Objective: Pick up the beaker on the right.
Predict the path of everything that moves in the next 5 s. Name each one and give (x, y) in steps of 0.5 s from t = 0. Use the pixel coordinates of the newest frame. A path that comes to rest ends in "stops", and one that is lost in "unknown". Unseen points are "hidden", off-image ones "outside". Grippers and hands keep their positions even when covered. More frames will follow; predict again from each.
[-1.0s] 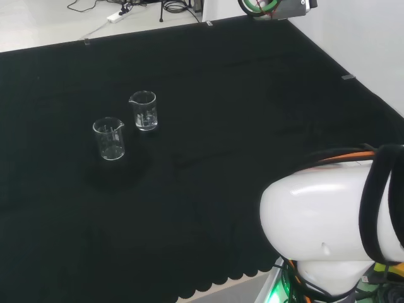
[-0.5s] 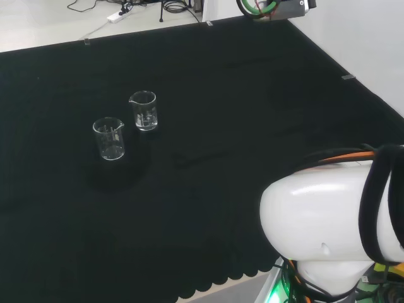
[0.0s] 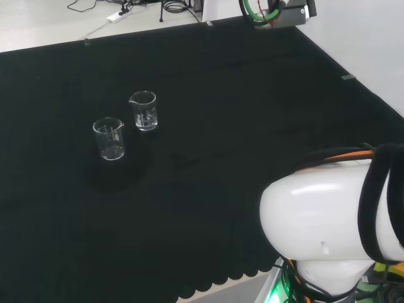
robot's hand: outside outside (225, 9) (209, 26) (196, 43) (178, 47) (164, 69) (159, 81) (157, 91) (154, 97) (150, 99)

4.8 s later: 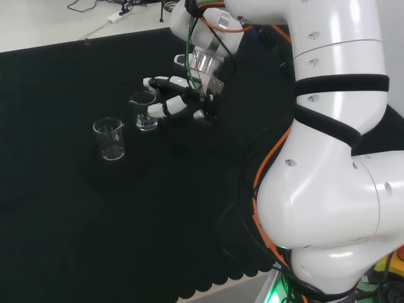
clear glass beaker with liquid: (145, 111) (145, 111) (145, 111) (145, 111) (145, 111) (144, 111) (145, 111) (148, 108) (150, 103) (151, 96) (152, 92)
robot's hand: (148, 96) (147, 99) (144, 104) (143, 105) (141, 105) (135, 103) (133, 104) (135, 109) (135, 99) (136, 92) (139, 96)

